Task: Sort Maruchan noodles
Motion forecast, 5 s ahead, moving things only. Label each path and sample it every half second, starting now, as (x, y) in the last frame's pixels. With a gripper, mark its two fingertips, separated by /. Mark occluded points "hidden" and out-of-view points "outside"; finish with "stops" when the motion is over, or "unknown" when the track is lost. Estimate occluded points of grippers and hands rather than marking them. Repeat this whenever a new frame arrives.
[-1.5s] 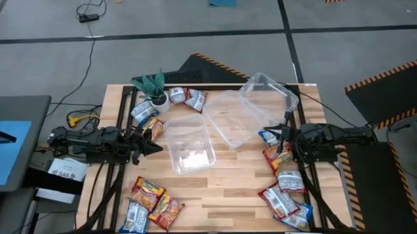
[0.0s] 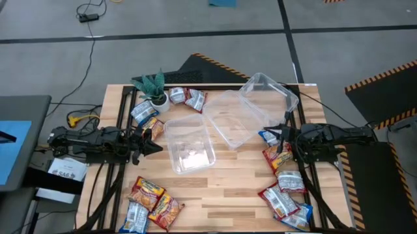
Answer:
robot's left gripper: (163, 150)/(163, 150) (163, 150)/(163, 150) (163, 150)/(163, 150) (163, 150)/(163, 150) (163, 150)/(163, 150) (163, 150)/(163, 150) (164, 138)/(164, 138) (147, 115)/(147, 115) (157, 112)/(160, 116) (147, 127)/(153, 131) (149, 132)/(155, 135)

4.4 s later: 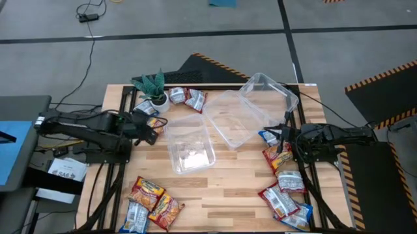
red Maruchan noodle packet: (152, 130) (152, 130) (152, 130) (152, 130) (152, 133) (152, 132) (152, 131) (152, 131) (153, 131) (154, 131) (161, 122)
robot's left gripper: (148, 124)/(154, 129) (149, 132)/(155, 135) (151, 132)/(157, 135) (153, 135)/(153, 135) (150, 131)/(150, 131) (149, 139)/(150, 140) (150, 138)/(155, 143) (148, 139)/(153, 145) (146, 139)/(149, 142) (152, 140)/(152, 140) (145, 128)/(145, 128)

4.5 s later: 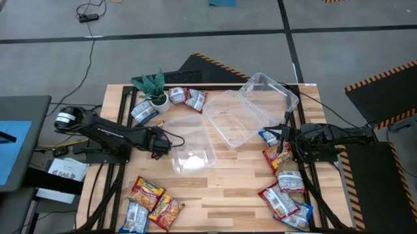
red Maruchan noodle packet: (154, 131) (161, 122) (169, 114) (191, 138) (190, 143) (189, 147) stops
robot's left gripper: (152, 140)/(152, 140) (145, 128)/(145, 128) (171, 122)/(171, 122) (186, 149)/(186, 149) (186, 142)/(187, 146) (178, 135)/(181, 141) (175, 152)/(175, 159) (170, 145)/(168, 152) (170, 140)/(169, 148) stops
robot's right gripper: (264, 129)/(265, 128) (264, 129)/(265, 128) (264, 129)/(265, 128) (264, 129)/(265, 128) (264, 129)/(265, 128) (264, 129)/(265, 128) (264, 129)/(265, 128) (265, 128)/(265, 127) (265, 128)/(265, 127) (264, 134)/(264, 133) (283, 135)/(282, 133)

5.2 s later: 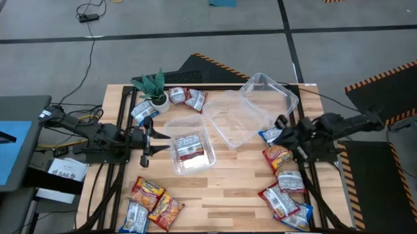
red Maruchan noodle packet: (278, 157) (278, 157) (278, 157) (278, 157) (278, 157) (278, 157) (279, 155) (248, 151) (218, 147) (193, 147) (193, 159)
robot's right gripper: (272, 144)/(272, 143) (266, 160)/(266, 159) (274, 161)/(274, 158) (273, 153)/(277, 143) (271, 150)/(275, 141) (273, 152)/(276, 142) (276, 151)/(276, 149) (266, 155)/(266, 155) (211, 156)/(211, 156) (193, 143)/(193, 142) (201, 149)/(200, 137)

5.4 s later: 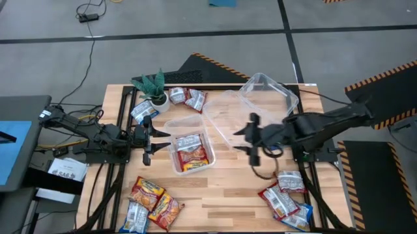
red Maruchan noodle packet: (291, 181) (291, 181) (291, 181) (291, 181) hidden hidden (236, 164) (222, 152) (228, 157) stops
robot's right gripper: (235, 148)/(236, 136) (261, 173)/(263, 163) (279, 185)/(286, 177) (281, 186)/(288, 179) (285, 183)/(285, 183) (269, 179)/(269, 179) (240, 154)/(240, 154) (201, 125)/(201, 125) (234, 144)/(234, 143) (266, 159)/(267, 156) (254, 170)/(260, 163)

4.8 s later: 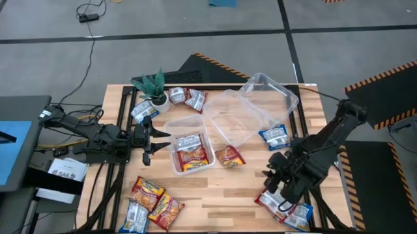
red Maruchan noodle packet: (230, 157) (230, 157) (230, 157) (229, 158) (227, 160) (210, 146) (194, 132) (192, 138) (187, 144) stops
robot's right gripper: (262, 172)/(267, 166) (245, 163)/(251, 156) (240, 160)/(246, 153) (232, 166)/(238, 159) (237, 168)/(237, 168) (224, 164)/(224, 164) (194, 135)/(194, 135) (192, 132)/(194, 125) (208, 142)/(209, 130) (236, 144)/(240, 133) (251, 135)/(257, 125)

